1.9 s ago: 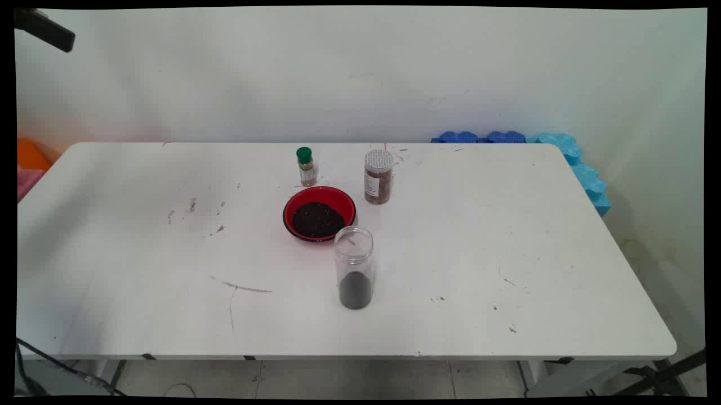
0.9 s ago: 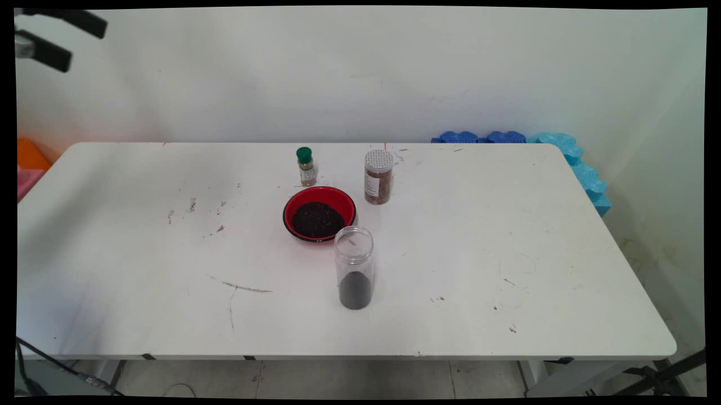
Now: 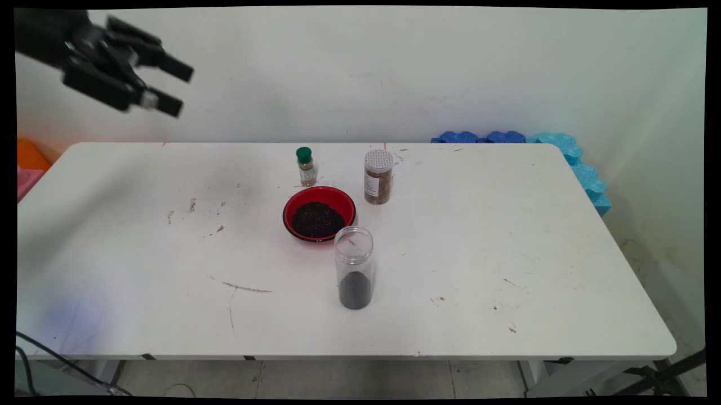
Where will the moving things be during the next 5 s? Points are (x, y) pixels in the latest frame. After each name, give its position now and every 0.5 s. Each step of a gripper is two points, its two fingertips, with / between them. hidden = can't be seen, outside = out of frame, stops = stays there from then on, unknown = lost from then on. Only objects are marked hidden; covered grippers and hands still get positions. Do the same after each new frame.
black two-finger gripper: (180, 109)/(191, 75) (209, 176)/(215, 138) (235, 203)/(237, 164) (260, 227)/(260, 188) (286, 249)/(283, 208) (303, 259)/(300, 219) (317, 266)/(313, 223) (330, 269)/(326, 226) (341, 269)/(336, 226) (350, 275)/(342, 228) (356, 276)/(348, 229)

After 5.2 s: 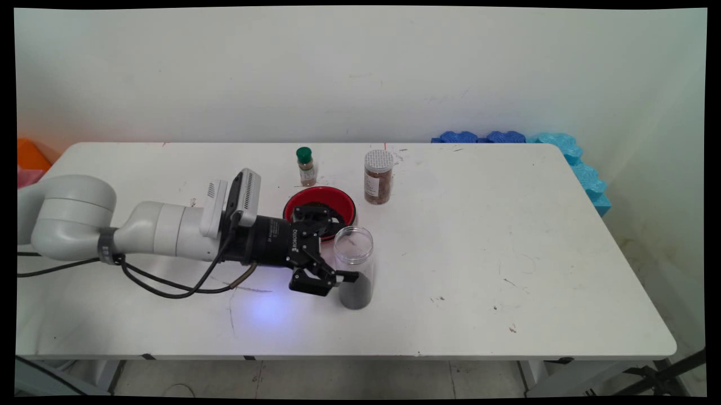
clear plastic jar: (355, 268) (355, 268) (357, 271) (351, 283) (336, 291) (328, 258) (321, 219) (311, 190) (304, 170) (298, 165) (295, 174)
black two-finger gripper: (358, 277)/(350, 230) (363, 275)/(355, 231) (367, 272)/(361, 241) (360, 281)/(356, 250) (342, 290)/(339, 261) (333, 254)/(331, 228) (324, 210)/(323, 188) (313, 174)/(314, 157) (306, 150)/(307, 139) (302, 140)/(301, 138) (299, 145)/(293, 150)

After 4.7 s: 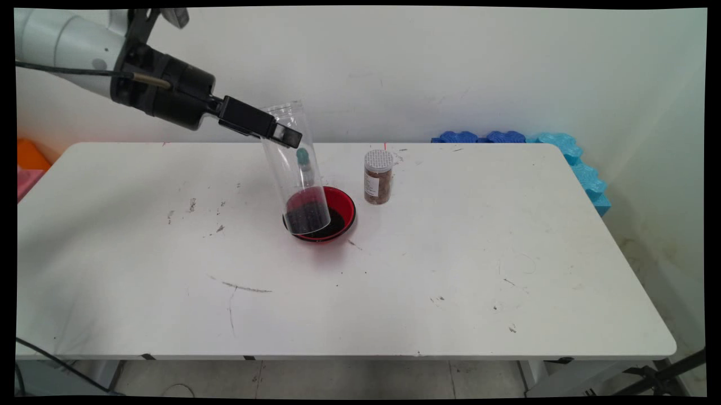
clear plastic jar: (295, 169) (294, 178) (294, 186) (295, 193) (299, 199) (308, 201) (317, 197) (321, 190) (327, 181) (335, 172) (344, 169)
black two-finger gripper: (300, 141)/(297, 143) (299, 148)/(289, 156) (299, 155)/(284, 168) (300, 162)/(283, 179) (303, 169)/(288, 187) (311, 166)/(295, 190) (317, 160)/(298, 190) (320, 156)/(301, 190) (324, 148)/(307, 186) (329, 141)/(316, 181) (336, 139)/(326, 180)

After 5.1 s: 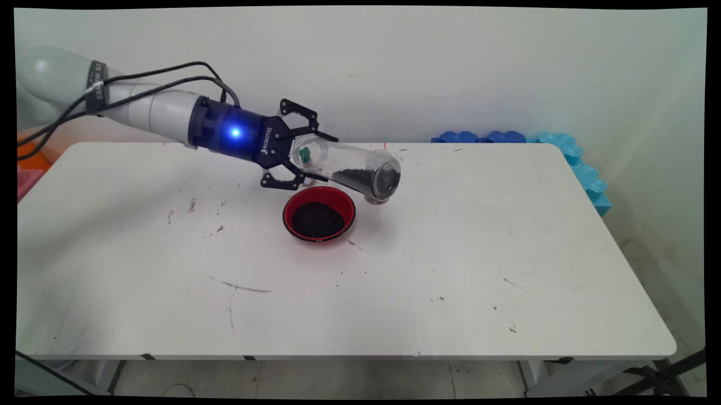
clear plastic jar: (346, 169) (351, 166) (355, 163) (358, 165) (359, 165) (357, 164) (355, 160) (354, 151) (354, 145) (354, 137) (354, 129)
black two-finger gripper: (338, 139)/(328, 180) (343, 141)/(334, 181) (346, 141)/(338, 181) (348, 144)/(341, 185) (349, 144)/(342, 185) (346, 145)/(340, 185) (342, 144)/(338, 182) (340, 139)/(338, 177) (340, 136)/(338, 173) (340, 132)/(338, 168) (340, 129)/(339, 164)

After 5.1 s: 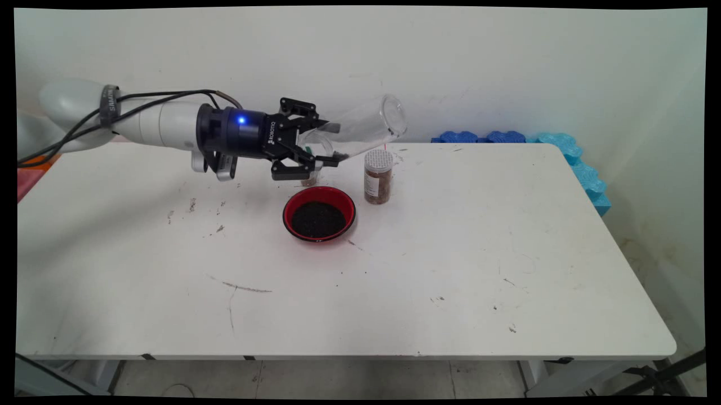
clear plastic jar: (354, 128) (354, 122) (354, 112) (354, 101) (354, 94) (355, 93) (353, 104) (348, 126) (345, 154) (343, 171) (338, 182)
black two-finger gripper: (340, 128)/(339, 163) (339, 123)/(339, 157) (338, 114)/(339, 148) (338, 106)/(340, 140) (339, 100)/(340, 135) (339, 100)/(341, 135) (338, 105)/(339, 141) (337, 116)/(336, 155) (337, 130)/(332, 170) (336, 139)/(329, 175) (335, 145)/(326, 176)

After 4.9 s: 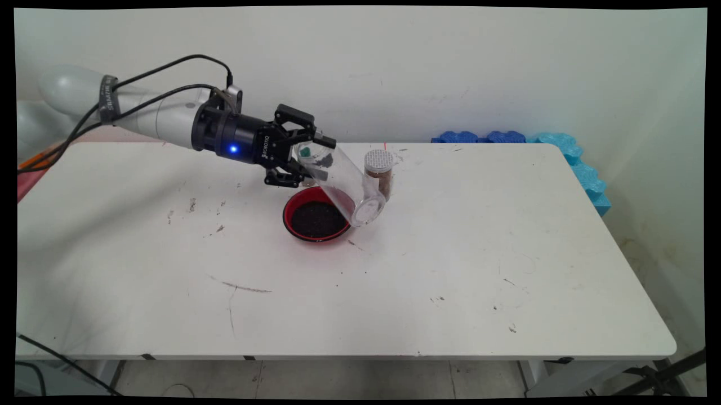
clear plastic jar: (340, 181) (333, 183) (327, 178) (322, 167) (317, 157) (313, 144) (309, 130) (311, 109) (312, 126) (317, 161) (322, 199)
black two-finger gripper: (336, 144)/(327, 177) (332, 147)/(323, 172) (329, 144)/(320, 161) (325, 136)/(317, 149) (320, 127)/(314, 137) (316, 118)/(313, 120) (312, 108)/(312, 104) (315, 92)/(313, 77) (317, 118)/(316, 94) (323, 157)/(321, 131) (328, 198)/(326, 170)

